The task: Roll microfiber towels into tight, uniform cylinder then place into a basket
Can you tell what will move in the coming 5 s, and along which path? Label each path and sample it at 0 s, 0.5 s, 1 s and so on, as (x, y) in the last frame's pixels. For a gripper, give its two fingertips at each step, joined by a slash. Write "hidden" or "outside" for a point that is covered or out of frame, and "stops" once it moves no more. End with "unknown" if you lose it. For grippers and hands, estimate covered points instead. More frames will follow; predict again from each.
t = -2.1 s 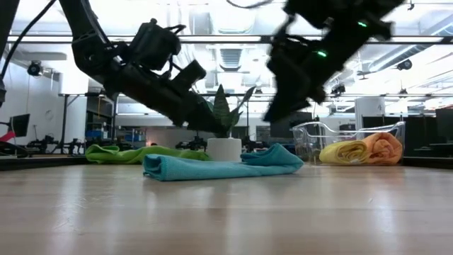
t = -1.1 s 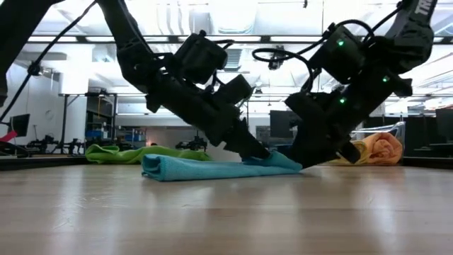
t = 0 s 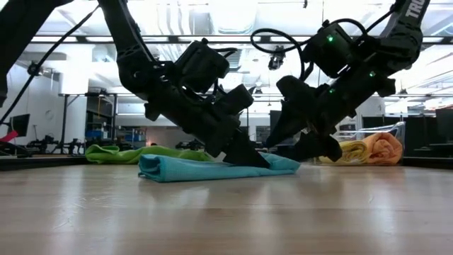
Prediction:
blue microfiber towel: (219, 168) (219, 167) (233, 164) (246, 161) (249, 163) (244, 164) (239, 165) (240, 165) (234, 166) (228, 167) (225, 167)
robot's left gripper: (266, 177)/(266, 177) (266, 178)/(266, 178) (267, 165)/(267, 165) (241, 129)/(241, 129) (242, 141)/(242, 141) (241, 169)/(241, 169) (235, 172)/(235, 172) (239, 140)/(239, 140) (234, 123)/(234, 123) (264, 141)/(264, 141) (264, 159)/(264, 159)
robot's right gripper: (267, 147)/(280, 162) (269, 159)/(276, 167) (278, 167)/(278, 168) (288, 146)/(288, 146) (291, 152)/(291, 152) (279, 156)/(279, 156) (285, 151)/(285, 151) (283, 152)/(283, 151) (276, 159)/(276, 159) (275, 161)/(275, 161) (277, 163)/(277, 163)

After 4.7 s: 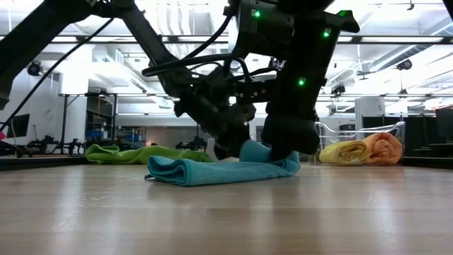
robot's left gripper: (263, 162)/(263, 162) (261, 164)/(261, 164) (255, 147)/(255, 147) (249, 153)/(249, 153) (233, 170)/(233, 170) (233, 171)/(233, 171) (232, 174)/(232, 174) (233, 173)/(233, 173) (234, 173)/(234, 173) (231, 176)/(231, 176) (231, 176)/(231, 176)
robot's right gripper: (275, 162)/(275, 162) (277, 163)/(277, 163) (277, 163)/(277, 163) (276, 163)/(276, 163) (274, 163)/(274, 163) (271, 164)/(271, 160) (266, 138)/(267, 133) (290, 129)/(291, 128) (292, 165)/(292, 165) (277, 162)/(277, 162) (281, 163)/(281, 163)

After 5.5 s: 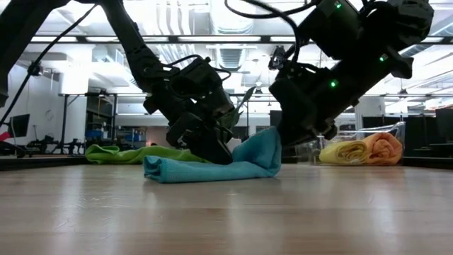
robot's left gripper: (233, 174)/(233, 174) (233, 174)/(233, 174) (233, 174)/(233, 174) (234, 173)/(234, 173) (220, 138)/(220, 138) (244, 137)/(244, 137) (243, 169)/(243, 169) (242, 169)/(242, 169) (237, 162)/(237, 162) (245, 125)/(245, 125) (236, 164)/(236, 164)
robot's right gripper: (268, 150)/(268, 150) (256, 139)/(256, 139) (245, 140)/(245, 140) (248, 160)/(248, 160) (250, 165)/(250, 165) (252, 167)/(252, 167) (253, 168)/(253, 168) (257, 173)/(257, 173) (261, 176)/(261, 176) stops

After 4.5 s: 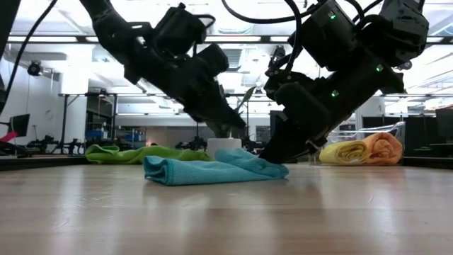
robot's left gripper: (245, 125)/(245, 125) (236, 164)/(236, 164) (229, 173)/(229, 173) (228, 174)/(228, 174) (228, 174)/(228, 174) (228, 174)/(228, 174) (228, 174)/(228, 174) (229, 174)/(229, 174) (229, 174)/(229, 174) (231, 171)/(231, 171) (231, 168)/(231, 168)
robot's right gripper: (262, 177)/(262, 177) (261, 176)/(261, 176) (261, 175)/(261, 175) (272, 167)/(272, 167) (261, 139)/(261, 139) (241, 150)/(241, 150) (243, 159)/(243, 159) (262, 168)/(262, 168) (287, 158)/(287, 158) (274, 155)/(279, 161) (256, 138)/(272, 157)

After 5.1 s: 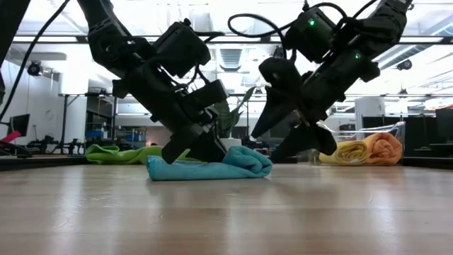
blue microfiber towel: (212, 166) (212, 166) (212, 166) (242, 164) (291, 163) (295, 163) (293, 162) (291, 163) (288, 163) stops
robot's left gripper: (231, 168)/(231, 168) (234, 166)/(234, 166) (237, 159)/(237, 159) (244, 119)/(244, 119) (262, 136)/(262, 136) (291, 169)/(291, 169) (280, 156)/(280, 156) (299, 146)/(299, 146) (301, 157)/(301, 157) (301, 171)/(301, 171) (296, 181)/(296, 181)
robot's right gripper: (255, 138)/(271, 158) (239, 153)/(257, 170) (243, 166)/(253, 175) (269, 176)/(269, 176) (325, 167)/(325, 167) (320, 160)/(320, 160) (317, 162)/(317, 162) (318, 162)/(319, 162) (312, 158)/(312, 158) (307, 155)/(307, 155) (307, 154)/(307, 154)

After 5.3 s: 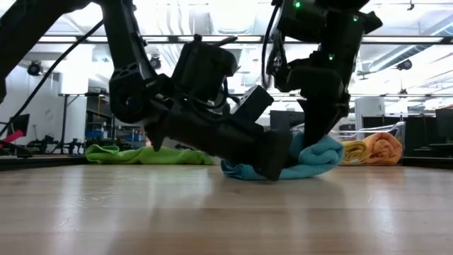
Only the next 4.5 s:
blue microfiber towel: (287, 160) (282, 159) (277, 159) (272, 159) (269, 159) (267, 159) (264, 159) stops
robot's left gripper: (297, 174)/(297, 174) (296, 167)/(296, 167) (295, 166)/(295, 166) (289, 161)/(289, 161) (283, 156)/(288, 158) (275, 154)/(286, 159) (268, 153)/(278, 159) (254, 150)/(260, 158) (245, 148)/(250, 153) (217, 137)/(217, 137)
robot's right gripper: (309, 150)/(309, 150) (297, 144)/(297, 144) (284, 148)/(284, 148) (279, 148)/(279, 148) stops

